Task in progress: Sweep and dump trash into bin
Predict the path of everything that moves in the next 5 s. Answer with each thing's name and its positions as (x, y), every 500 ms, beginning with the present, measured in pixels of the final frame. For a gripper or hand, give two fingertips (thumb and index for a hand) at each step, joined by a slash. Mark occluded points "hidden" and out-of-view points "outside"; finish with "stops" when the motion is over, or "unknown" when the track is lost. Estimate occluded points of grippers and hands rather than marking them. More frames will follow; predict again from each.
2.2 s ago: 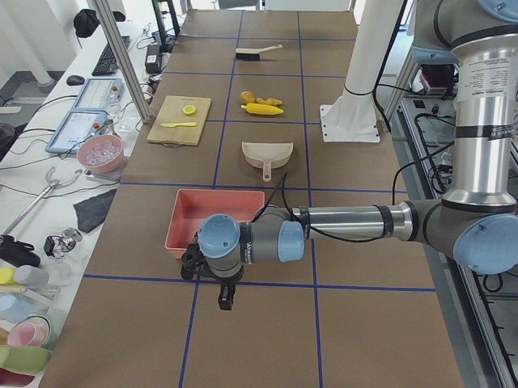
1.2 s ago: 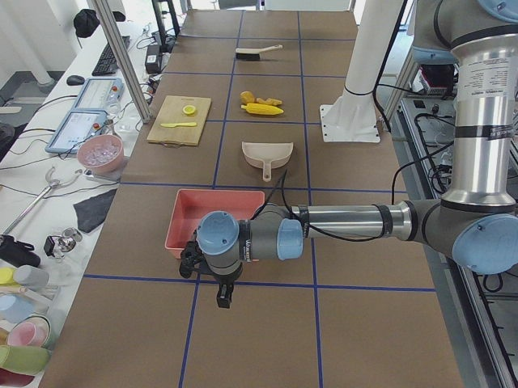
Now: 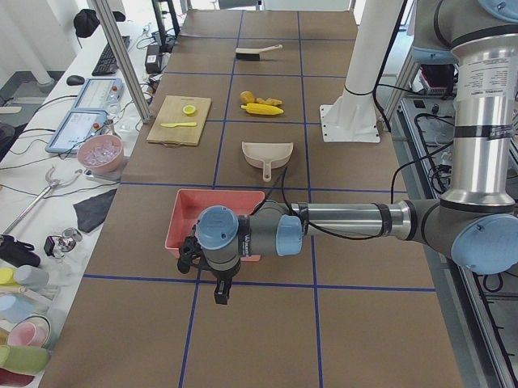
robot's left gripper: (226, 296)/(232, 265) (219, 276)/(227, 247) (208, 222)/(220, 197) (213, 164)/(230, 148) (227, 151)/(247, 141) (245, 146)/(266, 140) (253, 156)/(274, 151) (260, 157)/(281, 154) (262, 160)/(283, 159) (261, 169)/(282, 168) (259, 175)/(280, 174)
robot's right gripper: (260, 7)/(259, 0) (259, 7)/(259, 1) (258, 13)/(258, 8) (261, 30)/(262, 24) (267, 42)/(268, 34) (269, 46)/(270, 38) (271, 51)/(272, 43) (273, 54)/(273, 46) (274, 55)/(274, 48) stops

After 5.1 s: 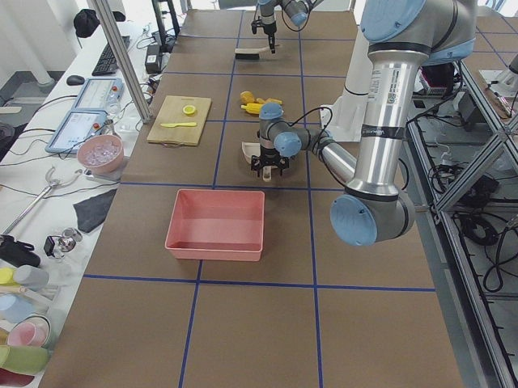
beige dustpan: (267, 156) (265, 158) (261, 154) (254, 148) (253, 139) (253, 128) (254, 124) (256, 125) stops
hand brush with black bristles: (254, 53) (249, 54) (245, 56) (241, 58) (242, 58) (245, 56) (248, 58) (253, 62) (258, 67) (260, 73) (258, 77)
robot's left gripper: (259, 176)/(280, 175) (262, 180)/(277, 179) (262, 180)/(269, 179) (258, 173)/(265, 172) (251, 153)/(258, 152) (248, 143)/(255, 143) (254, 141)/(260, 140) (257, 142)/(264, 142) stops
robot's right gripper: (273, 54)/(273, 52) (270, 56)/(270, 53) (264, 58)/(264, 56) (262, 60)/(262, 58) (264, 55)/(264, 53) (268, 54)/(267, 52) (265, 54)/(263, 53) (267, 55)/(267, 54) (281, 67)/(281, 67) (281, 74)/(281, 74) (274, 84)/(274, 84)

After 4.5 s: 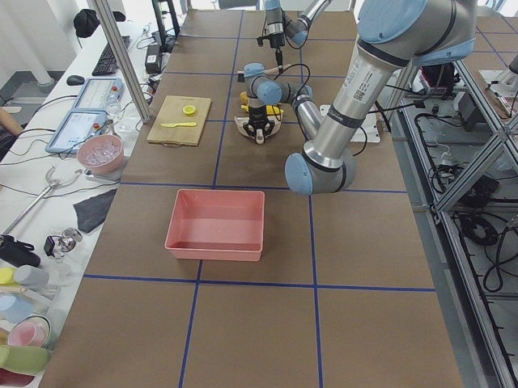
hand brush with black bristles: (260, 74) (257, 77) (255, 81) (255, 85) (261, 88) (267, 91) (271, 94) (271, 97) (271, 100) stops
yellow corn cob: (262, 109) (262, 109) (262, 109) (262, 109) (262, 109) (262, 109) (262, 111) (261, 116) (260, 120) (261, 122) (261, 124)
robot's right gripper: (281, 75)/(281, 75) (274, 85)/(274, 85) (273, 86)/(273, 86) (275, 86)/(276, 86) (283, 85)/(283, 85) (289, 87)/(289, 87) (293, 91)/(292, 91) (293, 95)/(293, 95) (292, 101)/(292, 100) (293, 105)/(293, 104) (295, 107)/(294, 106)

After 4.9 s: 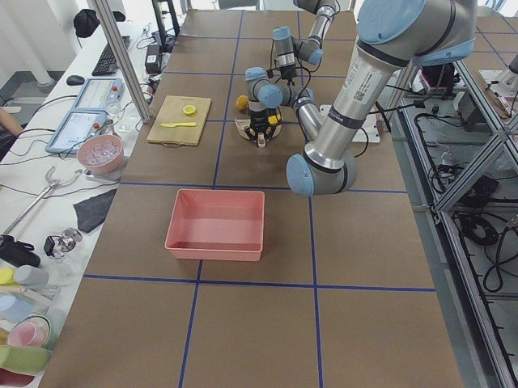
hand brush with black bristles: (273, 103) (261, 92) (250, 81) (245, 78) (247, 81) (249, 84) (251, 90) (255, 97) (258, 102) (260, 104) (262, 106)
yellow-brown potato: (242, 103) (242, 103) (242, 103) (242, 103) (242, 103) (242, 103) (242, 105) (243, 109) (243, 113) (242, 115) (241, 118)
robot's right gripper: (295, 107)/(294, 106) (288, 101)/(288, 100) (271, 81)/(271, 80) (272, 76)/(272, 75) (278, 82)/(277, 81) (268, 79)/(267, 79) (275, 86)/(273, 85) (278, 94)/(277, 93) (281, 99)/(280, 98) (283, 102)/(282, 101) (284, 104)/(283, 103)

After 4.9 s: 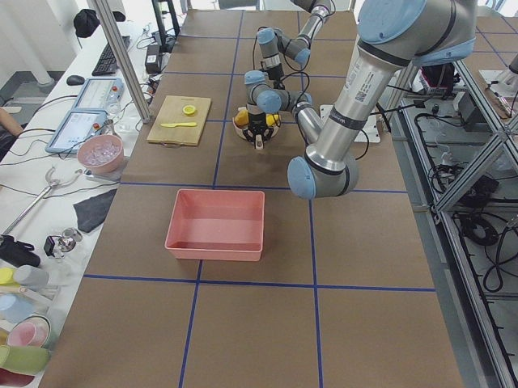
beige dustpan: (256, 127) (251, 127) (247, 126) (242, 125) (238, 123) (233, 121) (228, 118) (215, 118) (200, 129) (187, 146) (178, 164)
hand brush with black bristles: (261, 107) (263, 104) (265, 101) (266, 98) (263, 93) (251, 77) (238, 62) (237, 47) (241, 43) (246, 45) (249, 48)
yellow corn cob: (258, 124) (254, 123) (249, 123) (245, 122) (240, 120) (235, 118) (231, 115) (218, 116) (205, 127) (193, 143) (184, 161)
yellow-brown potato: (242, 118) (238, 118) (234, 118) (230, 117) (227, 114) (222, 112) (217, 110) (204, 112) (189, 124) (176, 141) (165, 160)
ginger root: (266, 116) hidden hidden hidden hidden hidden hidden (212, 101) (204, 109) (192, 121) (182, 135)
robot's left gripper: (256, 148)/(263, 147) (254, 149)/(260, 149) (249, 148)/(256, 148) (242, 146)/(249, 146) (241, 147)/(248, 146) (241, 145)/(247, 145) (235, 142)/(242, 142) (222, 144)/(229, 143) (213, 147)/(221, 146) (201, 163)/(209, 161) (201, 195)/(209, 191)
robot's right gripper: (284, 104)/(282, 103) (284, 104)/(283, 103) (286, 101)/(285, 100) (286, 96)/(285, 95) (284, 93)/(283, 92) (281, 88)/(280, 86) (265, 67)/(265, 66) (256, 44)/(257, 42) (263, 43)/(264, 41) (266, 47)/(266, 45) (269, 49)/(269, 47)

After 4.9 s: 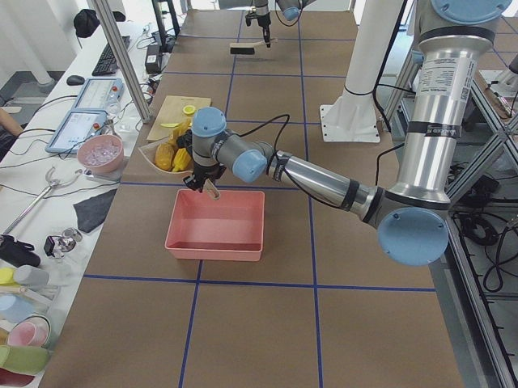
beige dustpan: (176, 160) (187, 187) (197, 212) (206, 219) (212, 225) (216, 229) (221, 231) (227, 230) (231, 229) (239, 225) (246, 226)
hand brush with black bristles: (249, 48) (251, 51) (252, 55) (256, 54) stops
yellow corn cob: (183, 158) (192, 183) (202, 208) (211, 217) (217, 222) (220, 226) (225, 228) (231, 226) (235, 224) (231, 218) (228, 219)
yellow-brown potato: (164, 156) (172, 183) (180, 209) (190, 216) (197, 221) (202, 225) (208, 228) (212, 228) (214, 229) (206, 226) (201, 229)
ginger root: (181, 132) (188, 158) (195, 182) (208, 190) (216, 196) (221, 202) (225, 207) hidden hidden hidden hidden
bystander's hand: outside outside outside outside outside outside outside outside (13, 141)/(8, 146) (7, 113)/(9, 110) outside
robot's left gripper: (201, 191)/(209, 187) (208, 226)/(216, 221) (220, 248)/(228, 244) (228, 257)/(237, 253) (232, 263)/(241, 259) (235, 269)/(244, 265) (240, 267)/(249, 264) (242, 265)/(251, 262) (242, 265)/(252, 261) (236, 263)/(246, 260) (239, 258)/(249, 254)
robot's right gripper: (269, 48)/(269, 46) (271, 52)/(271, 49) (270, 53)/(270, 50) (269, 53)/(269, 47) (265, 49)/(265, 43) (254, 37)/(255, 30) (251, 22)/(251, 15) (261, 14)/(262, 7) (265, 11)/(265, 4) stops

